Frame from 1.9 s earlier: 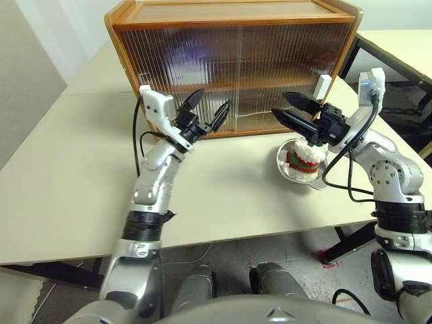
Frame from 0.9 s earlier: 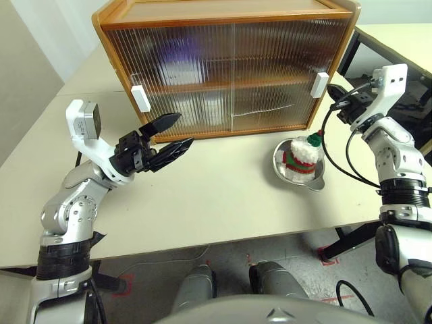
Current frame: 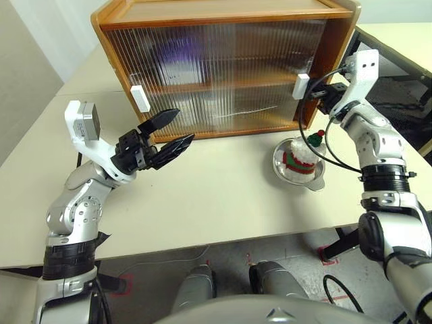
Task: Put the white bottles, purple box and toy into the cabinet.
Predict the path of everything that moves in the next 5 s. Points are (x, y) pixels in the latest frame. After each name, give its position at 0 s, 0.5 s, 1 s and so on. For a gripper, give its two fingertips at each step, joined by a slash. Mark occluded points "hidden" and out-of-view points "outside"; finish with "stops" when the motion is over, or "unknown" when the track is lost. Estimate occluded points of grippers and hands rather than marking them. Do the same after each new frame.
ribbed glass sliding door: (262, 75) (219, 77) (196, 79) stops
white plush toy with green hat: (302, 158) (302, 158) (302, 158) (302, 158) (302, 158) (302, 158) (302, 158) (302, 154) (306, 128) (306, 75) (291, 62)
right gripper: (308, 89)/(309, 86) (267, 87)/(268, 84) (246, 90)/(247, 87) (269, 91)/(275, 87) (301, 117)/(321, 108) (303, 149)/(322, 140) (296, 163)/(314, 154) (295, 153)/(309, 146) (312, 126)/(318, 122) (313, 73)/(317, 69) (293, 61)/(301, 57)

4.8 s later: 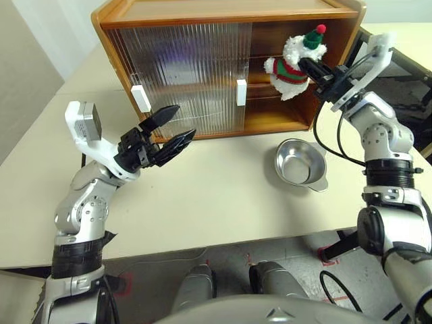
ribbed glass sliding door: (196, 79) (199, 79) (201, 78) stops
white plush toy with green hat: (294, 65) (287, 58) (280, 51) (277, 52) (277, 57) (280, 56) stops
steel bowl with handles: (300, 163) (302, 163) (303, 164) (303, 164) (303, 164) (305, 165) (308, 167) (308, 167) (308, 167) (305, 164) (298, 144)
right gripper: (298, 63)/(303, 59) (285, 59)/(299, 55) (273, 56)/(295, 51) (280, 66)/(303, 59) (299, 94)/(318, 87) (325, 144)/(334, 138) (340, 177)/(344, 164) (329, 198)/(336, 183) (319, 196)/(325, 179) (321, 187)/(322, 181) (313, 166)/(313, 163)

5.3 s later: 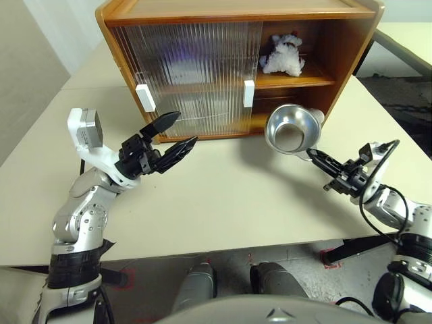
ribbed glass sliding door: (205, 78) (205, 78) (205, 78) (205, 78) (205, 78) (205, 78) (205, 78) (211, 77) (240, 77) (275, 76) (290, 76)
steel bowl with handles: (293, 130) (282, 114) (278, 105) (279, 103) (277, 104) (274, 105) (274, 105) (276, 104) (279, 104) (278, 104) (275, 104)
left gripper: (180, 112)/(198, 136) (178, 111)/(196, 136) (174, 110)/(192, 134) (173, 106)/(192, 131) (174, 104)/(193, 129) (177, 102)/(196, 128) (178, 105)/(196, 130) (175, 105)/(194, 130) (174, 107)/(194, 131) (175, 106)/(195, 131) (177, 104)/(196, 130)
right gripper: (307, 153)/(307, 149) (290, 132)/(290, 129) (281, 121)/(282, 118) (278, 117)/(281, 113) (275, 121)/(284, 110) (262, 122)/(266, 121) (221, 124)/(224, 121) (232, 102)/(235, 100) (274, 91)/(277, 90) (306, 89)/(310, 88) (320, 89)/(324, 88)

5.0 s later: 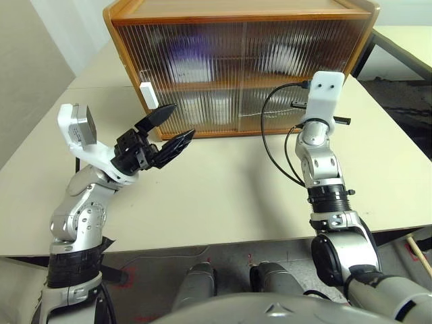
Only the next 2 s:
left gripper: (177, 104)/(196, 130) (179, 102)/(196, 127) (175, 109)/(194, 131) (146, 140)/(171, 148) (109, 169)/(143, 164)
right gripper: (320, 89)/(324, 88) (321, 88)/(325, 88) (312, 100)/(329, 99) (311, 130)/(337, 129) (305, 146)/(335, 143)

